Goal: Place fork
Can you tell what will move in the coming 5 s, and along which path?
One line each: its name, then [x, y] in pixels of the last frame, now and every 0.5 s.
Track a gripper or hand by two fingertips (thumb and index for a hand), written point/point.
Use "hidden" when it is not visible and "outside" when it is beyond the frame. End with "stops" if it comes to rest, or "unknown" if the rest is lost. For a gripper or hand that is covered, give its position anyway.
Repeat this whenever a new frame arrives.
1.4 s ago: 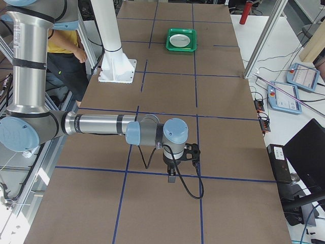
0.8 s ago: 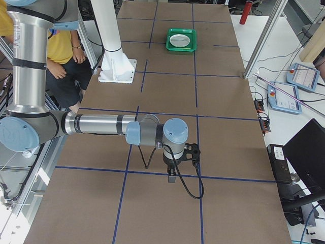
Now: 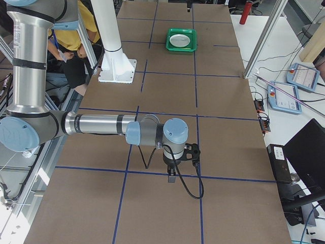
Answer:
white plastic fork: [179, 39] [179, 39] [179, 39] [179, 39] [179, 39] [179, 39] [178, 38] [177, 36] [176, 35] [177, 29] [179, 29]
right gripper: [189, 12]/[189, 11] [188, 28]/[188, 26] [185, 36]/[185, 34] [183, 40]/[183, 38] [182, 40]/[182, 39] [181, 41]/[181, 40] [180, 41]/[180, 40] [179, 39]/[179, 38] [178, 37]/[178, 36] [179, 32]/[179, 31] [181, 31]/[181, 30]
hand on the left: [73, 54]/[71, 58] [89, 75]/[89, 79] [88, 72]/[86, 76] [87, 69]/[85, 72] [88, 66]/[86, 70] [88, 64]/[87, 68] stops
hand on the right: [79, 54]/[81, 57] [90, 70]/[92, 73] [89, 70]/[91, 73] [89, 67]/[91, 71] [92, 63]/[94, 67] [95, 59]/[97, 63] stops

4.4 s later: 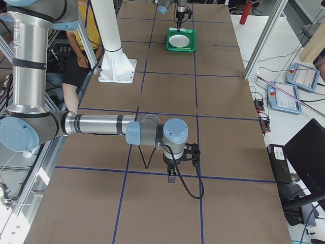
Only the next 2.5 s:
right gripper: [178, 32]/[178, 31] [181, 31]/[181, 30] [183, 32]/[183, 31] [187, 20]/[187, 19] [191, 7]/[191, 6] outside

